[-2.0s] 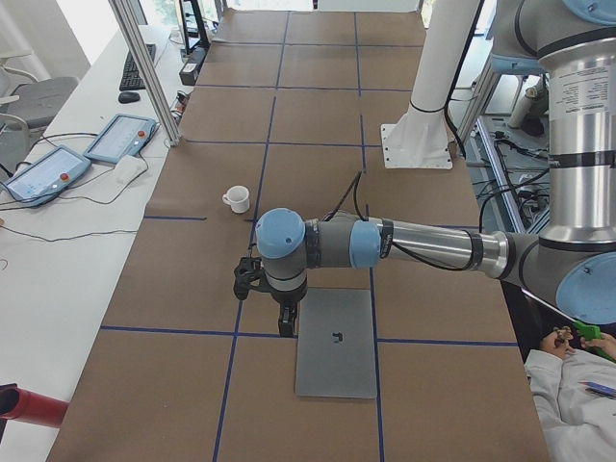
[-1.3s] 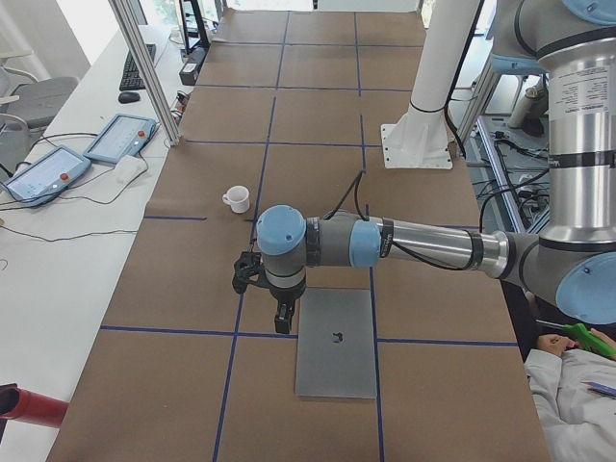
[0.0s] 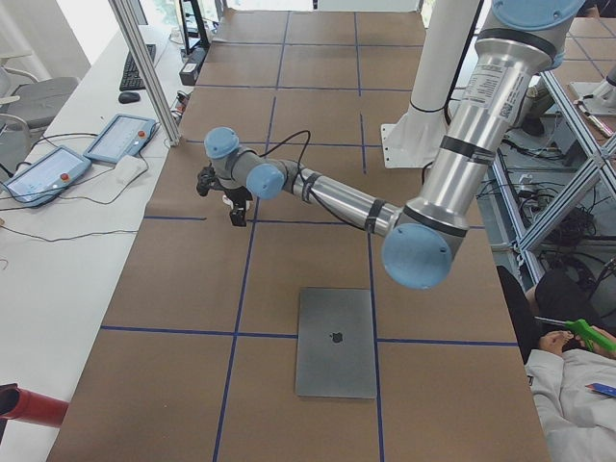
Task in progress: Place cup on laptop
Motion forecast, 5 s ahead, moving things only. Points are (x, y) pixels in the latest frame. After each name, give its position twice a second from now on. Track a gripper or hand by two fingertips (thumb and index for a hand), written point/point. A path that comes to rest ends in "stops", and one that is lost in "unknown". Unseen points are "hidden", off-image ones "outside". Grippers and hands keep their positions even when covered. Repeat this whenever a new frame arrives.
white cup: (238, 199) (238, 199) (238, 199) (238, 200) (240, 203) (247, 214) (265, 237) (303, 284) (334, 322) (337, 329) (338, 331)
black robot gripper: (239, 226)/(240, 220) (231, 220)/(232, 214) (223, 214)/(225, 208) (219, 210)/(221, 204) (224, 211)/(225, 207) (228, 220)/(230, 216) (245, 243)/(247, 239) (282, 293)/(284, 288) (313, 333)/(315, 327) (316, 341)/(318, 335) (317, 343)/(319, 337)
human hand on the right: (591, 344)/(589, 329) (590, 344)/(587, 333) (590, 344)/(585, 336) stops

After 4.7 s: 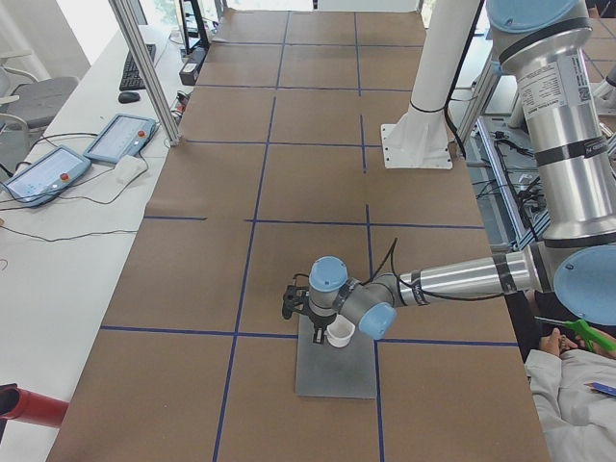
black robot gripper: (318, 344)/(320, 338) (317, 342)/(319, 336) (316, 341)/(318, 335) (313, 344)/(316, 335) (308, 345)/(311, 335) (301, 345)/(305, 335) (300, 348)/(304, 338) (303, 352)/(306, 343) (306, 357)/(308, 347) stops

